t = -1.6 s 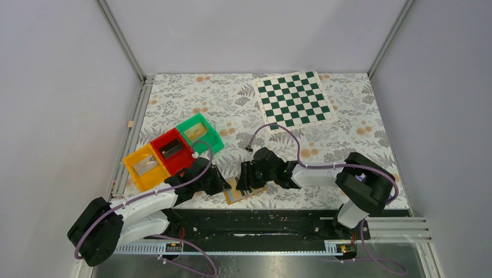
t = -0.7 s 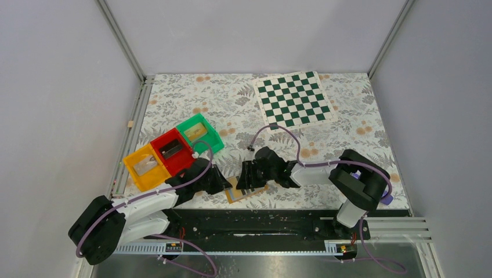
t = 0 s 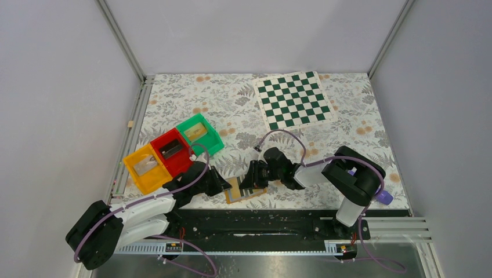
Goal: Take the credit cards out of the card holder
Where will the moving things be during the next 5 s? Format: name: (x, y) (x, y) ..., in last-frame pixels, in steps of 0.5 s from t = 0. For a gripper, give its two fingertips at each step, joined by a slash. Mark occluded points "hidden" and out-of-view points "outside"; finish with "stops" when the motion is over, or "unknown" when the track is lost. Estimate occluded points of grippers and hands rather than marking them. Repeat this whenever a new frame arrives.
gold credit card: (241, 186) (243, 185) (246, 184) (248, 183) (252, 181) (258, 178) (259, 163) (255, 166) stops
robot's left gripper: (230, 187)/(231, 186) (231, 188)/(232, 187) (233, 187)/(234, 187) (233, 187)/(234, 186) (233, 187)/(234, 186) (234, 187)/(236, 186) (238, 170)/(243, 167) (238, 162)/(246, 157) (243, 163)/(250, 158) (249, 164)/(249, 164) (247, 160)/(247, 160)
robot's right gripper: (239, 187)/(241, 187) (242, 186)/(242, 186) (246, 184)/(246, 184) (248, 184)/(248, 184) (255, 180)/(255, 180) (262, 177)/(262, 177) (264, 162)/(264, 162) (258, 167)/(258, 167) (257, 168)/(257, 168) (257, 171)/(257, 170) (260, 180)/(267, 167)

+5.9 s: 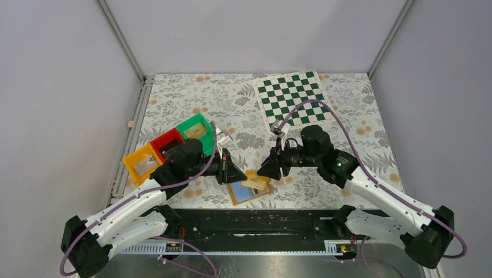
gold credit card: (256, 181) (257, 186) (258, 188) (259, 180) (260, 164) (260, 164) (260, 170) (258, 177) (256, 183) stops
robot's left gripper: (247, 177)/(247, 177) (249, 182)/(249, 182) (250, 182)/(250, 182) (245, 173)/(248, 177) (249, 162)/(251, 165) (253, 158)/(254, 159) (255, 161)/(255, 161) (252, 175)/(252, 175) (252, 180)/(252, 180) stops
robot's right gripper: (257, 172)/(261, 165) (250, 178)/(252, 174) (249, 178)/(249, 177) (252, 168)/(252, 168) (261, 149)/(261, 149) (263, 148)/(263, 148) (262, 152)/(265, 152) (261, 159)/(264, 155) (260, 173)/(262, 170) stops

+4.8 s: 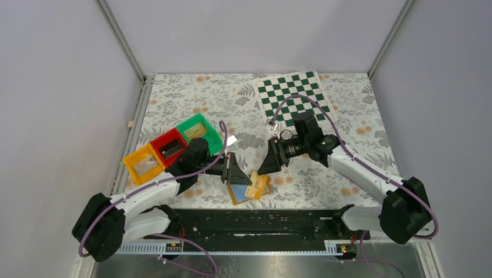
gold credit card: (257, 186) (254, 181) (249, 169) (247, 154) (246, 150) (245, 148) (216, 131) (201, 128) (196, 132) stops
robot's left gripper: (252, 182)/(252, 182) (252, 182)/(252, 182) (239, 163)/(241, 164) (237, 158)/(238, 158) (237, 155)/(237, 155) (236, 153)/(236, 153) (211, 136)/(211, 136) (193, 136)/(193, 136) (189, 135)/(189, 135) (188, 131)/(188, 131) (190, 127)/(190, 127)
robot's right gripper: (258, 173)/(261, 170) (256, 177)/(256, 177) (250, 159)/(250, 159) (252, 145)/(252, 145) (253, 144)/(253, 144) (252, 144)/(255, 145) (260, 145)/(267, 146) (262, 151)/(271, 152) stops

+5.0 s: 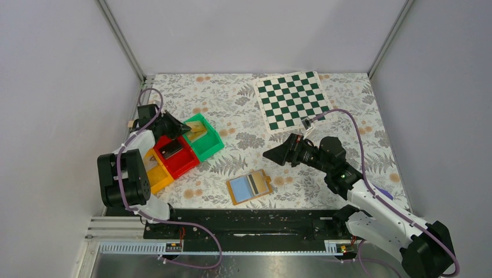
robot's left gripper: (190, 128)/(190, 128) (187, 128)/(191, 124) (183, 123)/(188, 117) (237, 171)/(243, 170) (238, 185)/(243, 184) stops
robot's right gripper: (264, 153)/(273, 153) (263, 155)/(273, 155) (263, 160)/(274, 160) (266, 176)/(271, 177) (257, 178)/(266, 178) (254, 178)/(263, 179) (249, 182)/(259, 182) (254, 180)/(266, 178) (251, 180)/(261, 179) (247, 180)/(255, 179) (253, 180)/(255, 180)

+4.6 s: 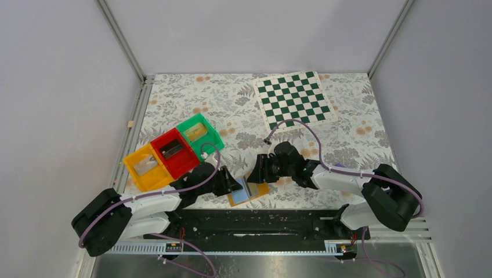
robot's right gripper: (247, 180)/(254, 179) (255, 181)/(256, 181) (262, 181)/(267, 180) (257, 180)/(262, 180) (255, 183)/(259, 182) (255, 180)/(256, 180) (253, 181)/(257, 181) (255, 183)/(258, 183) (253, 183)/(254, 183) stops

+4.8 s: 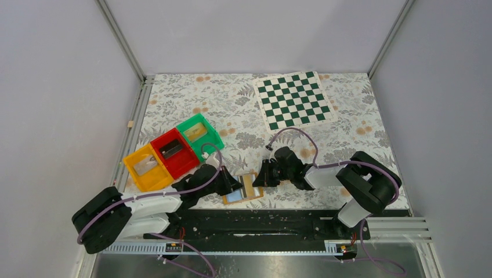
robot's left gripper: (242, 185)/(243, 185) (240, 187)/(240, 187) (237, 186)/(237, 186) (236, 186)/(237, 186) (232, 188)/(233, 187) (235, 187)/(236, 187) (242, 187)/(243, 187) (241, 186)/(241, 186) (238, 187)/(239, 186) (240, 186)/(242, 186) (240, 187)/(243, 186)

